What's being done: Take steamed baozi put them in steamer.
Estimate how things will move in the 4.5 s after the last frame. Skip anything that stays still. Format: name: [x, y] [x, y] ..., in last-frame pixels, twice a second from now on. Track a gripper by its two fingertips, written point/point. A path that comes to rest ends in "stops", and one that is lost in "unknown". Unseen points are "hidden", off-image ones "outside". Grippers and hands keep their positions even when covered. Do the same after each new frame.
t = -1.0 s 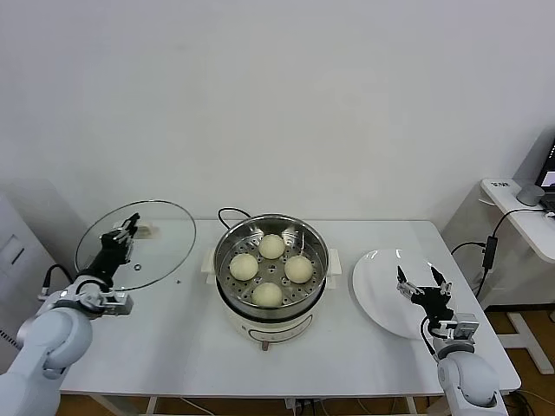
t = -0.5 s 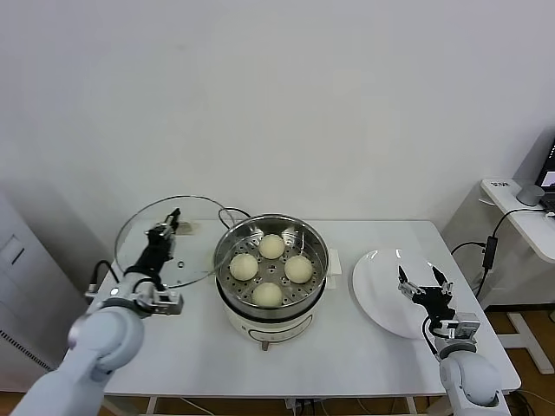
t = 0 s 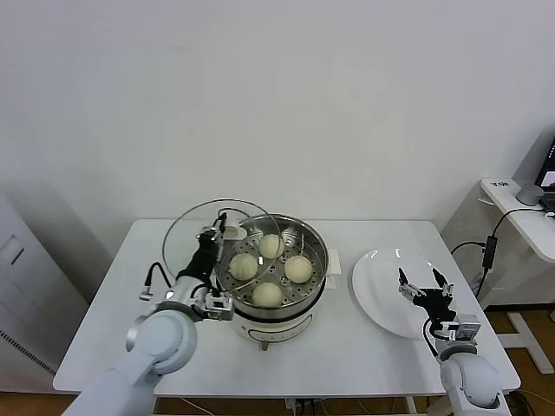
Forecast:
glass steamer lid: [222, 245] [238, 250] [254, 254] [271, 258] stops
robot's left gripper: [217, 214]/[218, 216] [246, 218]/[246, 220] [260, 223]/[260, 225] [270, 227]/[270, 228] [273, 230]/[273, 232] [269, 229]/[270, 238] [261, 222]/[273, 249] [202, 193]/[238, 214] [151, 225]/[184, 231] [134, 253]/[166, 255]
robot's right gripper: [437, 272]/[405, 270] [437, 273]/[405, 271] [436, 276]/[404, 273] [437, 278]/[405, 276] [437, 279]/[406, 277] [437, 280]/[406, 277] [437, 278]/[406, 276] [444, 277]/[412, 274] [452, 280]/[419, 276] [453, 282]/[419, 278]

